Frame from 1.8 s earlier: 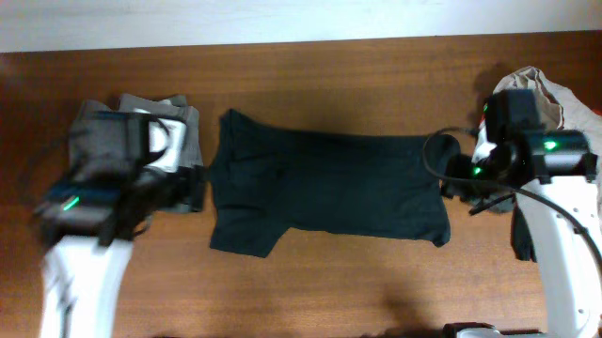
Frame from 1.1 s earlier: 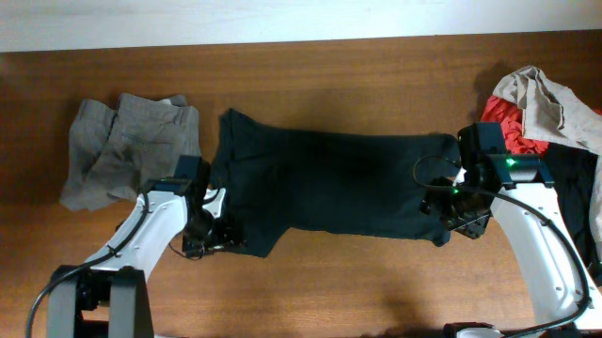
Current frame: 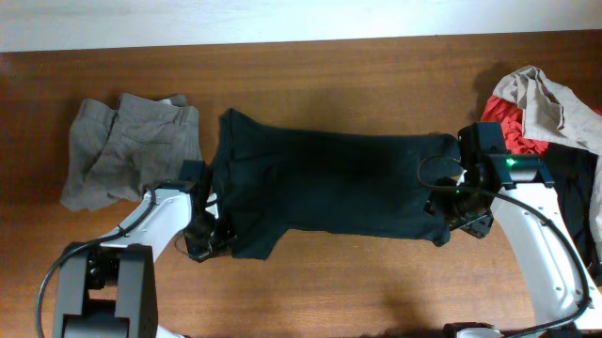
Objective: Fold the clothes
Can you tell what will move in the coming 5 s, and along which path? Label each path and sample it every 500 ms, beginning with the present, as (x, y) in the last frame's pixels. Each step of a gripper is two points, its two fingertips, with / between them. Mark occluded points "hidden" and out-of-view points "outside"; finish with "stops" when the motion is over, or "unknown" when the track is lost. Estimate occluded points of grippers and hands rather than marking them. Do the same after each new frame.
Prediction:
dark green t-shirt: (326, 183) (328, 182) (332, 177) (335, 174) stops
robot's left gripper: (228, 250)/(228, 250) (232, 223)/(232, 223) (238, 186)/(238, 186) (230, 165)/(230, 165) (216, 167)/(242, 157) (229, 175)/(255, 174) (235, 184)/(260, 186) (232, 181)/(258, 184) stops
robot's right gripper: (430, 210)/(459, 224) (430, 206)/(462, 222) (428, 209)/(459, 224) (428, 208)/(459, 223) (428, 208)/(459, 223) (428, 208)/(459, 222) (416, 227)/(446, 245) (404, 235)/(421, 256) (430, 236)/(444, 256) (430, 240)/(443, 256) (449, 228)/(450, 228)

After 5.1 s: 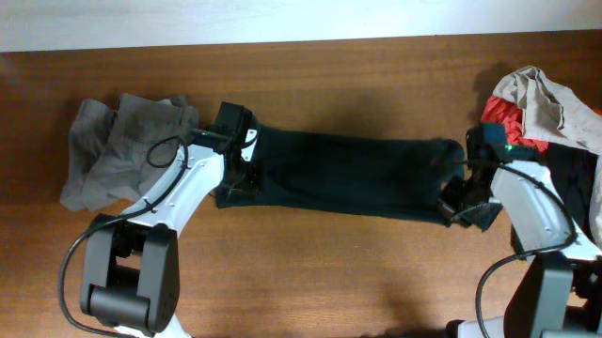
robot's left gripper: (232, 179)/(257, 182) (231, 180)/(257, 183) (231, 179)/(256, 183) (229, 178)/(257, 182) (227, 181)/(256, 188) (221, 171)/(251, 179) (197, 131)/(234, 135) (182, 108)/(224, 110) stops
robot's right gripper: (451, 219)/(453, 220) (452, 197)/(454, 197) (446, 183)/(450, 186) (453, 170)/(456, 173) (443, 163)/(457, 171) (370, 172)/(386, 166) (319, 199)/(330, 182) (297, 206)/(305, 183) (290, 195)/(298, 175) stops

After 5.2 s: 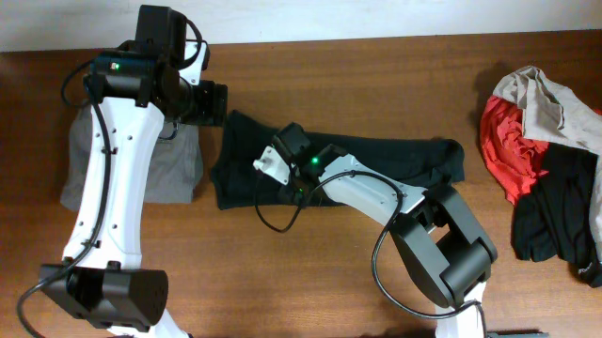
robot's left gripper: (181, 109)/(225, 111) (181, 109)/(225, 111) (178, 113)/(222, 116) (172, 113)/(217, 117) (170, 113)/(219, 116) (170, 113)/(219, 116) (170, 113)/(219, 116) (169, 114)/(221, 118) (208, 127)/(226, 131) (237, 169)/(244, 171) (239, 183)/(245, 185)
robot's right gripper: (288, 188)/(292, 180) (288, 174)/(289, 171) (293, 167)/(302, 155) (283, 197)/(291, 179) (280, 190)/(285, 177) (279, 179)/(279, 178) (288, 152)/(288, 152) (291, 167)/(312, 153) (380, 128)/(413, 129) (435, 187)/(445, 194) (421, 197)/(439, 211)

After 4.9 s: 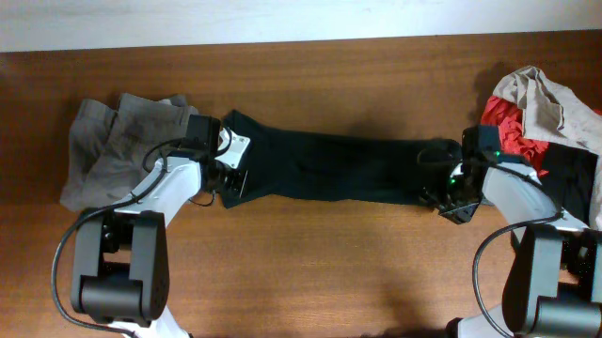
dark green t-shirt: (331, 165) (337, 167) (342, 169) (345, 169) (347, 170) stops
robot's right gripper: (421, 198)/(440, 212) (436, 203)/(449, 212) (450, 200)/(457, 203) (462, 208)/(469, 210) (481, 167)/(496, 170) (445, 198)/(469, 204) (448, 213)/(466, 222) (486, 204)/(494, 207) (463, 189)/(488, 193) (452, 174)/(474, 179) (476, 190)/(485, 191)

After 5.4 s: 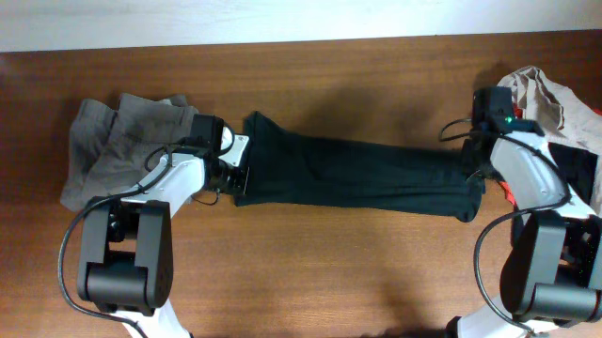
dark green t-shirt: (353, 172) (346, 171) (346, 170) (323, 168) (314, 167) (315, 166) (315, 166) (315, 164) stops
robot's left gripper: (243, 183)/(243, 183) (237, 170)/(244, 171) (245, 164)/(247, 164) (218, 164)/(218, 164) (210, 164)/(210, 164) stops
robot's right gripper: (479, 169)/(499, 172) (434, 179)/(458, 187) (428, 179)/(450, 187) (426, 178)/(455, 190) (420, 191)/(442, 200) (415, 213)/(443, 218) (421, 208)/(426, 209) (445, 182)/(450, 182) (454, 174)/(467, 174) (412, 194)/(432, 195) (404, 199)/(420, 202)

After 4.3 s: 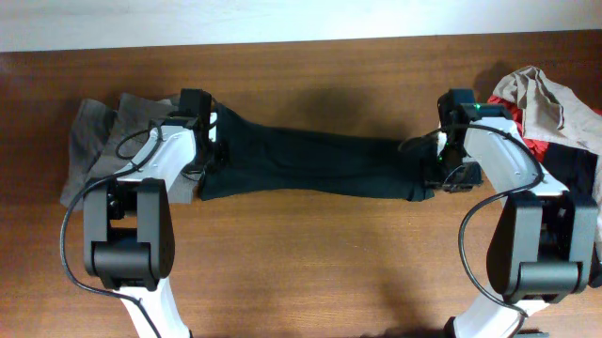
dark green t-shirt: (312, 161) (312, 161) (313, 161) (313, 161) (313, 161) (313, 161) (312, 161) (312, 161) (312, 161) (329, 158) (357, 151)
robot's left gripper: (210, 164)/(211, 164) (210, 164)/(211, 164) (210, 164)/(211, 164) (210, 164)/(211, 164) (210, 165)/(211, 164) (210, 165)/(211, 165) (210, 165)/(211, 165) (210, 165)/(213, 165) (204, 174)/(219, 173) (187, 109)/(209, 107) (164, 71)/(195, 70)
robot's right gripper: (431, 191)/(447, 192) (401, 206)/(419, 207) (424, 200)/(429, 200) (439, 149)/(446, 148) (405, 198)/(427, 199) (418, 197)/(424, 198) (452, 163)/(452, 163) (415, 158)/(447, 168) (409, 164)/(434, 177) (407, 174)/(408, 174) (458, 131)/(458, 131)

